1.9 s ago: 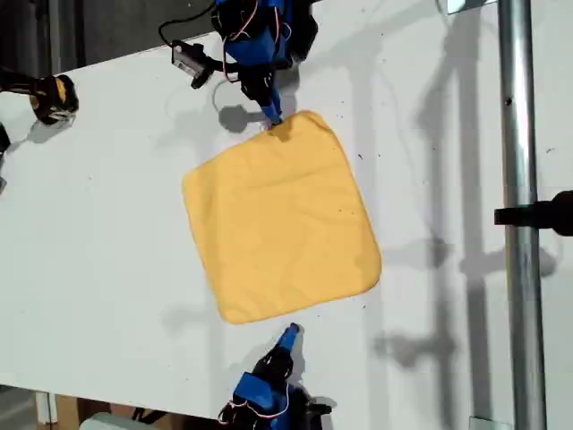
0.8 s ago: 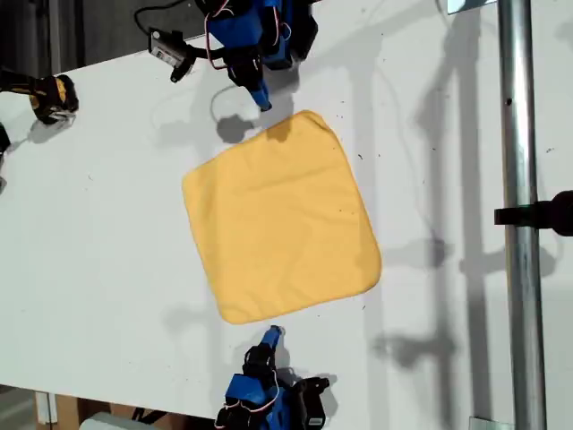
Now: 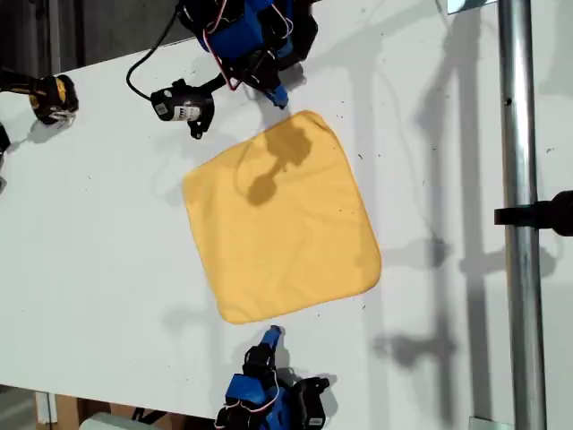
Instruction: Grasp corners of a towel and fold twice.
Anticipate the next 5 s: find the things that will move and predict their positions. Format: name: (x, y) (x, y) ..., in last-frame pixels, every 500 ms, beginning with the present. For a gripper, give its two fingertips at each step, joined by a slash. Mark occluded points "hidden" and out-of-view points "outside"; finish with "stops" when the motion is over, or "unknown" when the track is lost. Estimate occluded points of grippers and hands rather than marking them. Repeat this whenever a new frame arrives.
robot's left gripper: (282, 331)/(282, 331) (282, 331)/(282, 331) (283, 331)/(283, 331) (283, 331)/(283, 331) (283, 331)/(283, 331) (283, 331)/(283, 331) (283, 331)/(283, 331) (281, 331)/(281, 331) (276, 332)/(276, 332) (313, 296)/(313, 296) (335, 286)/(332, 282)
robot's right gripper: (281, 104)/(281, 104) (285, 103)/(268, 128) (294, 115)/(275, 144) (300, 114)/(281, 140) (300, 114)/(281, 138) (300, 112)/(283, 134) (301, 119)/(300, 121) stops

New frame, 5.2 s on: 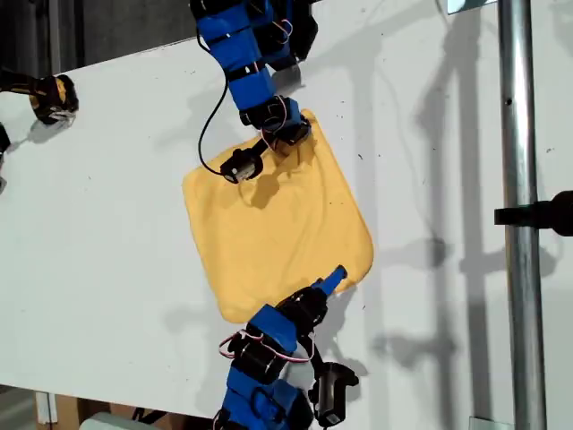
yellow towel: (277, 221) (277, 221) (277, 221) (277, 221) (277, 221) (277, 220) (280, 223) (288, 225) (269, 230) (252, 235) (235, 241)
robot's left gripper: (330, 285)/(316, 267) (327, 291)/(307, 264) (341, 280)/(319, 259) (354, 280)/(332, 263) (357, 281)/(349, 275) (359, 283)/(358, 282) (354, 285)/(354, 285) (355, 293)/(355, 293) (310, 304)/(309, 304) (259, 318)/(259, 317) (225, 324)/(225, 324)
robot's right gripper: (301, 121)/(301, 121) (301, 121)/(301, 121) (301, 121)/(301, 121) (301, 121)/(301, 121) (301, 121)/(301, 121) (301, 121)/(301, 121) (306, 127)/(306, 127) (320, 131)/(320, 131) (277, 146)/(277, 147) (226, 159)/(226, 159) (185, 176)/(185, 176)

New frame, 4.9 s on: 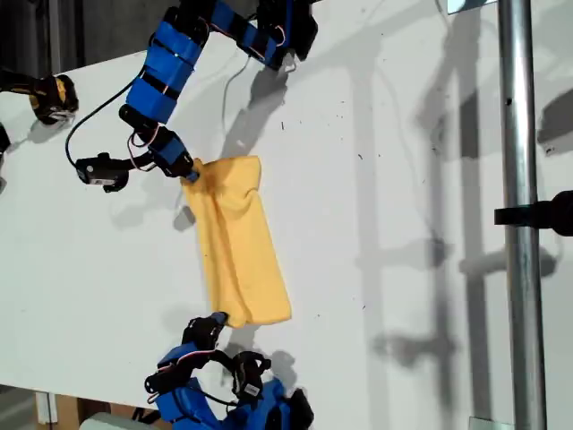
yellow towel: (238, 241) (216, 239) (228, 238) (234, 238) stops
robot's left gripper: (229, 323)/(229, 323) (210, 323)/(210, 322) (235, 322)/(234, 322) (251, 318)/(250, 318) (255, 319)/(252, 318) (246, 330)/(227, 322) (240, 336)/(222, 332) (244, 328)/(229, 327) (262, 321)/(246, 318) stops
robot's right gripper: (192, 175)/(192, 175) (157, 177)/(157, 177) (193, 175)/(193, 175) (216, 166)/(216, 166) (225, 159)/(224, 160) (220, 139)/(201, 151) (199, 115)/(175, 118) (203, 93)/(177, 88) (201, 106)/(170, 103) (207, 132)/(177, 136) (213, 152)/(186, 157)

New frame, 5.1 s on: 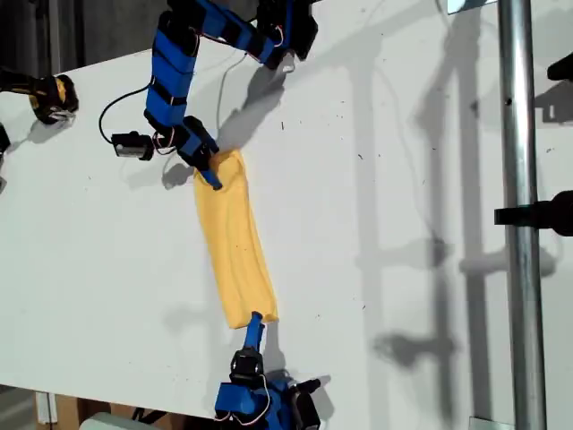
yellow towel: (235, 238) (236, 243) (240, 222) (244, 199) (248, 182) (246, 201) (245, 206) (242, 207) stops
robot's left gripper: (265, 322)/(249, 319) (265, 323)/(249, 320) (265, 324)/(249, 321) (265, 324)/(250, 321) (266, 324)/(251, 320) (266, 324)/(251, 320) (266, 324)/(251, 320) (266, 324)/(252, 321) (270, 324)/(258, 321) (277, 323)/(267, 320) (280, 330)/(271, 328)
robot's right gripper: (215, 154)/(188, 159) (221, 180)/(199, 187) (225, 165)/(224, 166) (236, 106)/(235, 107) (241, 134)/(240, 135) (231, 188)/(230, 188) (237, 206)/(236, 206) (207, 224)/(169, 236) (189, 152)/(183, 152) (239, 122)/(238, 122) (255, 111)/(255, 111)

